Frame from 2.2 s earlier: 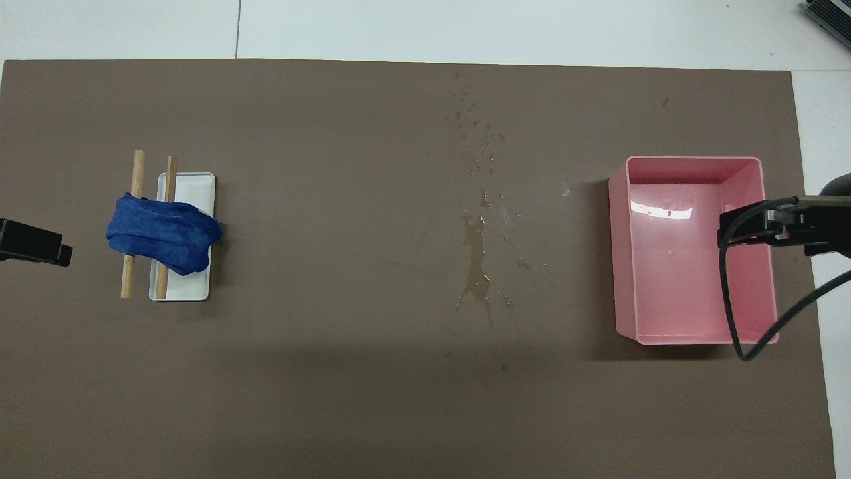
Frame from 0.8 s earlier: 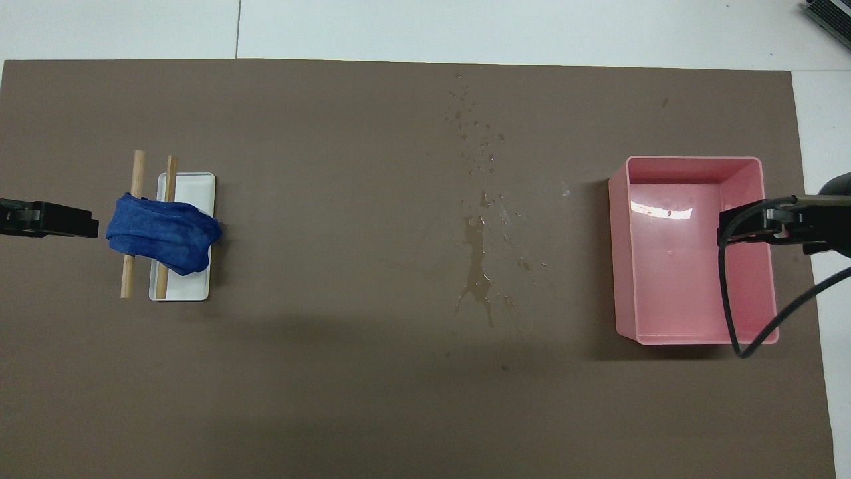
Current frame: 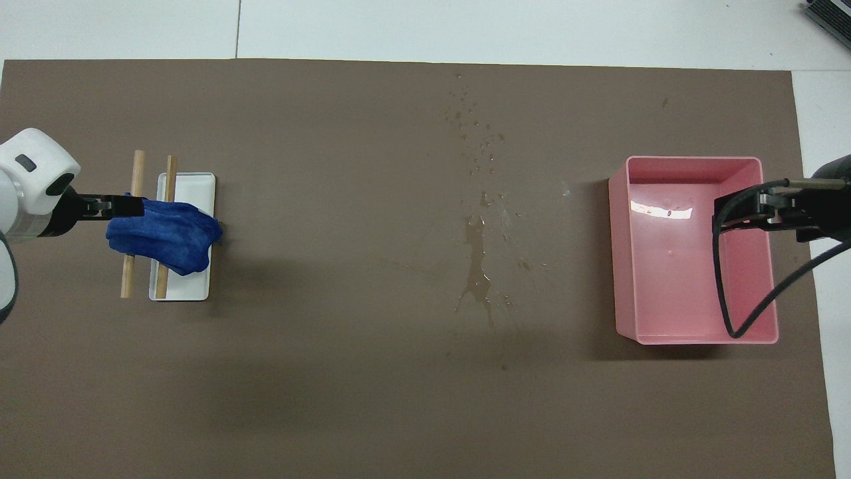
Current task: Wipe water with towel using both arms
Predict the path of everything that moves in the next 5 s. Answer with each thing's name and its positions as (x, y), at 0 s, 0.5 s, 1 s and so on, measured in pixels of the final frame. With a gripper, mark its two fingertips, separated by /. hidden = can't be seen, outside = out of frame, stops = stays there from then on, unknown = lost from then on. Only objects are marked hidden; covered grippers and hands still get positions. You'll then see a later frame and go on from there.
blue towel: (164, 233) (164, 233) (164, 233) (163, 230) (187, 237) (225, 249) (281, 248) (339, 240) (375, 233) (381, 244) (379, 255)
robot's left gripper: (138, 206)/(81, 209) (148, 207)/(94, 208) (141, 207)/(115, 208) (130, 206)/(119, 206) (112, 217)/(103, 220) (180, 229)/(175, 238) (245, 223)/(243, 233) (302, 218)/(303, 229) (338, 209)/(340, 219) (341, 218)/(343, 229) (338, 234)/(340, 245)
robot's right gripper: (796, 231)/(717, 224) (792, 233)/(715, 225) (792, 233)/(715, 225) (795, 234)/(718, 225) (795, 234)/(718, 225) (762, 237)/(690, 228) (690, 254)/(624, 230) (600, 289)/(549, 227) (491, 316)/(456, 242) (426, 323)/(404, 246) (401, 288)/(394, 209)

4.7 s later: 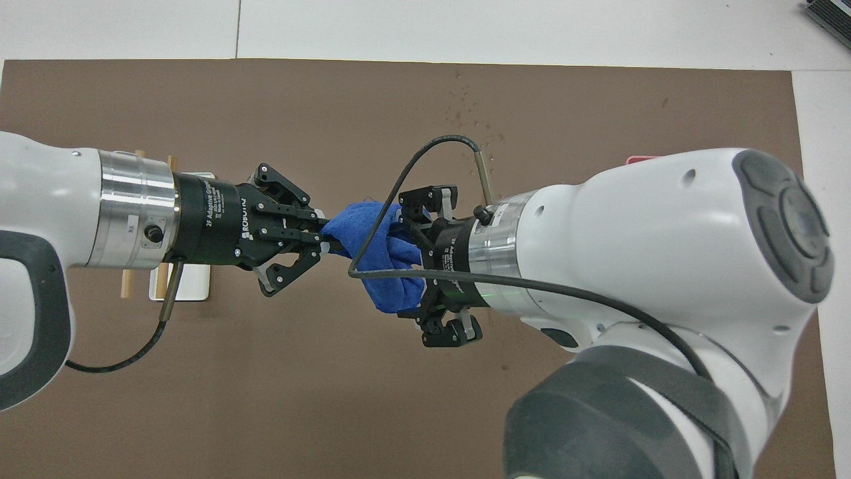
blue towel: (380, 253) (377, 257) (369, 263) (362, 256) (364, 255) (396, 277) (443, 318) (462, 328) (462, 316) (473, 304) (475, 290)
robot's left gripper: (340, 227)/(342, 238) (337, 237)/(340, 247) (340, 245)/(343, 257) (333, 251)/(335, 264) (323, 237)/(330, 279) (255, 202)/(257, 286) (190, 195)/(150, 255) (156, 222)/(89, 241) (139, 225)/(69, 225) (134, 222)/(63, 221) (106, 232)/(29, 229)
robot's right gripper: (408, 308)/(395, 231) (397, 276)/(395, 194) (372, 290)/(369, 215) (367, 263)/(365, 239) (381, 257)/(376, 238) (409, 274)/(401, 259) (460, 336)/(447, 330) (468, 336)/(456, 336) (476, 321)/(464, 322) (494, 307)/(483, 308) (493, 298)/(482, 298)

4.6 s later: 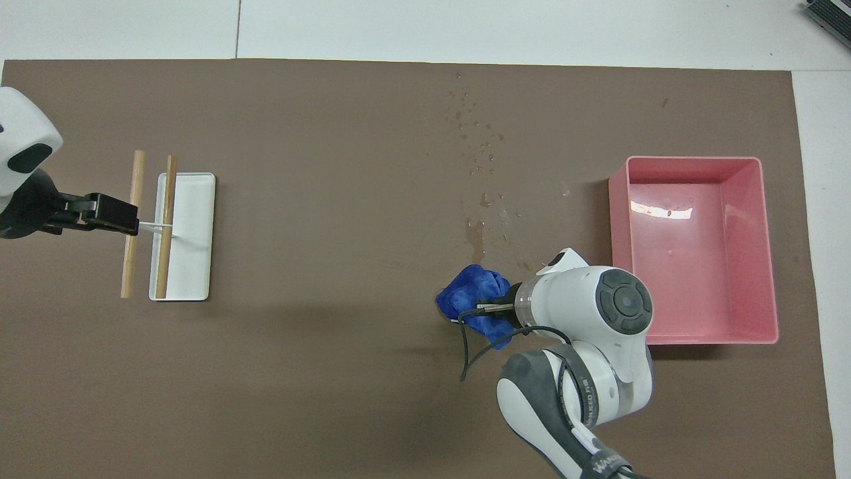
blue towel: (476, 302) (475, 286) (473, 269) (472, 215) (467, 158) (487, 136) (549, 171) (649, 204) (676, 233) (666, 256) (664, 261)
robot's left gripper: (131, 225)/(59, 225) (106, 232)/(29, 229) (111, 238)/(36, 234) stops
robot's right gripper: (495, 307)/(484, 307) (492, 294)/(481, 294) (492, 272)/(482, 273) (490, 220)/(480, 220) (481, 163)/(471, 161) (495, 141)/(485, 140) (551, 171)/(538, 169) (668, 211)/(655, 209) (697, 234)/(685, 233) (697, 248)/(665, 245) (733, 231)/(674, 228)

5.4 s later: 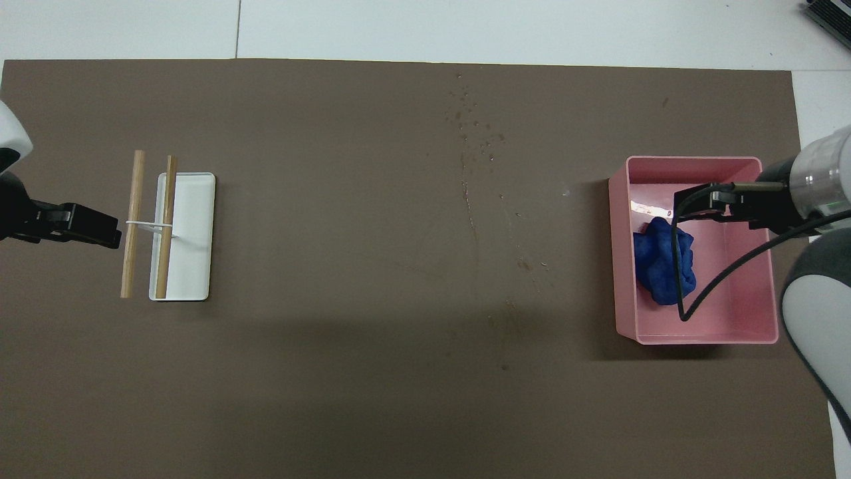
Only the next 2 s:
robot's right gripper: (749, 220)/(678, 213) (789, 224)/(710, 217) (800, 240)/(720, 232) (810, 243)/(731, 233) (806, 250)/(728, 240)

